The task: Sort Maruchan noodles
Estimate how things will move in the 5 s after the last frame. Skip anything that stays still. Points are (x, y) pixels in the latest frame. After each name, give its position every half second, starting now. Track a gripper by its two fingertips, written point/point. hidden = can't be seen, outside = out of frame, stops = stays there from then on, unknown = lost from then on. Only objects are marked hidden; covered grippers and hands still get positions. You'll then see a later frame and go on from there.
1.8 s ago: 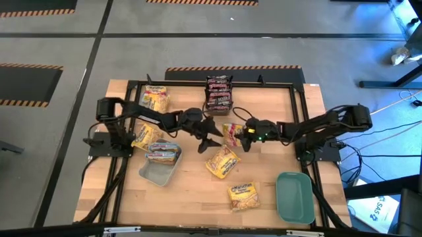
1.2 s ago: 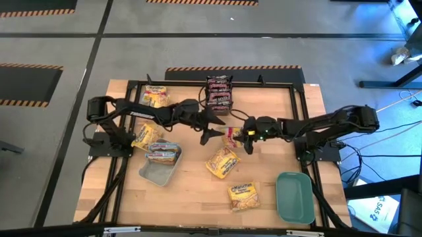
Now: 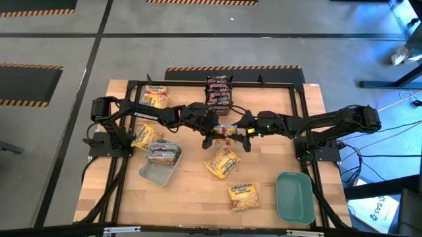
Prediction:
multicolored noodle packet: (225, 134) (224, 130) (222, 126) (222, 125) (222, 129) (219, 133) (213, 133) (211, 132) (210, 131) (199, 131) (170, 143)
robot's left gripper: (226, 132)/(226, 137) (222, 130)/(221, 135) (222, 124)/(222, 129) (222, 122)/(222, 128) (219, 120)/(219, 129) (208, 115)/(208, 125) (215, 123)/(214, 133) (216, 128)/(215, 138) (215, 130)/(214, 135) (199, 128)/(199, 133) (162, 152)/(161, 157)
robot's right gripper: (228, 136)/(229, 127) (240, 140)/(240, 130) (225, 139)/(225, 128) (220, 132)/(222, 125) (221, 132)/(221, 128) (222, 139)/(223, 135) (215, 139)/(216, 135) (214, 138)/(214, 134) (213, 137)/(214, 132) (222, 153)/(222, 142) (214, 166)/(215, 155)

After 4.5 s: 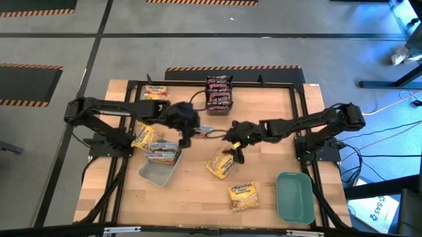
multicolored noodle packet: (199, 131) (170, 143) (154, 154) (157, 160) (162, 158) (162, 155) stops
yellow Maruchan noodle packet: (157, 108) (157, 108) (157, 108) (157, 108) (157, 108) (157, 108) (157, 108) (157, 108) (157, 108) (157, 109) (160, 117)
gray plastic bin: (161, 163) (161, 163) (161, 163) (162, 162) (164, 159) (165, 154) stops
multicolored noodle packet: (163, 148) (163, 148) (163, 148) (164, 147) (166, 144) (167, 138) stops
multicolored noodle packet: (161, 157) (161, 157) (161, 157) (162, 156) (164, 152) (165, 146) (165, 144) stops
robot's left gripper: (199, 128)/(199, 133) (162, 152)/(161, 157) (151, 160)/(150, 165) (165, 162)/(164, 167) (173, 156)/(172, 161) (171, 149)/(170, 158) (171, 143)/(171, 153) (178, 133)/(179, 144) (168, 97)/(174, 105) (152, 89)/(160, 94) (165, 100)/(171, 105)
robot's right gripper: (222, 153)/(222, 142) (214, 166)/(215, 155) (208, 171)/(210, 160) (208, 169)/(210, 159) (208, 170)/(210, 159) (207, 172)/(209, 161) (207, 172)/(209, 161) (207, 161)/(209, 149) (220, 141)/(223, 130) (234, 142)/(236, 137) (235, 142)/(236, 141)

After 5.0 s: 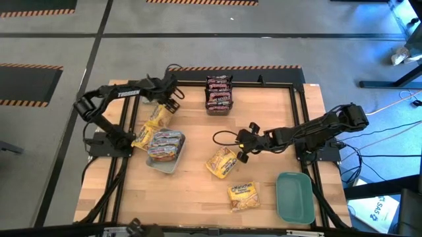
multicolored noodle packet: (153, 95) (153, 95) (163, 96) (186, 111) (198, 127) (203, 134) (207, 137) (211, 138) (219, 138) stops
yellow Maruchan noodle packet: (160, 117) (162, 115) (163, 116) (169, 123) (170, 127) stops
robot's left gripper: (165, 100)/(171, 105) (153, 86)/(160, 91) (163, 91)/(169, 96) (191, 108)/(194, 114) (201, 127)/(203, 135) (219, 142)/(219, 151) (203, 133)/(203, 141) (207, 135)/(207, 143) (224, 136)/(225, 143) (206, 121)/(207, 129) (210, 135)/(211, 142)
robot's right gripper: (235, 142)/(236, 141) (233, 142)/(234, 140) (233, 142)/(234, 141) (228, 142)/(228, 141) (227, 142)/(228, 141) (230, 144)/(236, 135) (228, 145)/(235, 138) (227, 147)/(233, 141) (229, 141)/(236, 136) (231, 144)/(238, 139) (225, 142)/(232, 137)

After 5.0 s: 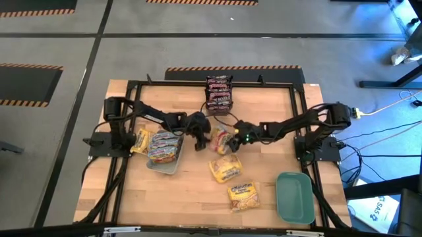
multicolored noodle packet: (221, 140) (222, 141) (223, 141) (224, 138) (224, 136) (225, 134) (223, 138) (221, 140) (219, 140) (215, 141) (196, 147)
robot's left gripper: (210, 135)/(211, 142) (212, 137)/(212, 145) (215, 137)/(215, 145) (216, 138)/(217, 146) (217, 138)/(218, 146) (217, 134)/(218, 142) (217, 127)/(218, 136) (220, 131)/(218, 140) (224, 132)/(223, 141) (221, 134)/(220, 142) (212, 134)/(212, 139)
robot's right gripper: (225, 142)/(232, 137) (233, 139)/(240, 134) (225, 145)/(232, 142) (223, 145)/(229, 142) (221, 143)/(227, 140) (223, 142)/(224, 140) (222, 146)/(223, 143) (220, 149)/(220, 145) (217, 148)/(217, 144) (217, 148)/(218, 144) (224, 155)/(226, 145)

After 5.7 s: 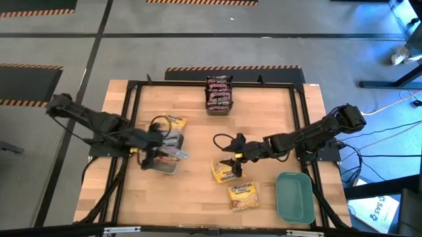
robot's left gripper: (169, 149)/(168, 155) (166, 155)/(165, 160) (169, 154)/(170, 158) (166, 156)/(165, 165) (164, 151)/(164, 160) (166, 148)/(165, 157) (185, 160)/(183, 170) (207, 159)/(206, 168) (225, 153)/(225, 161) (223, 154)/(222, 162) (218, 157)/(216, 165)
robot's right gripper: (220, 162)/(222, 151) (220, 161)/(222, 151) (220, 161)/(223, 151) (220, 161)/(223, 151) (220, 161)/(223, 151) (220, 161)/(222, 151) (226, 166)/(229, 156) (236, 178)/(238, 168) (243, 175)/(244, 172) (251, 143)/(252, 141) (238, 170)/(245, 165)

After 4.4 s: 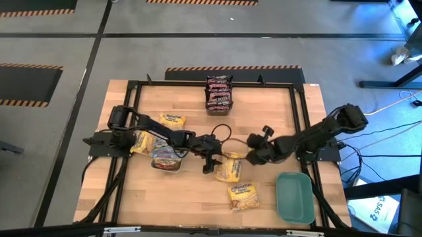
yellow Maruchan noodle packet: (229, 167) (229, 167) (230, 167) (231, 167) (244, 171) (266, 178) (287, 185) hidden hidden hidden hidden
robot's right gripper: (249, 142)/(250, 140) (241, 166)/(246, 161) (233, 172)/(243, 168) (228, 168)/(237, 163) (228, 165)/(232, 162) (241, 167)/(243, 164) (281, 185)/(282, 181) (297, 185)/(298, 180) (292, 180)/(293, 175) (292, 182)/(294, 172) (285, 187)/(289, 176)

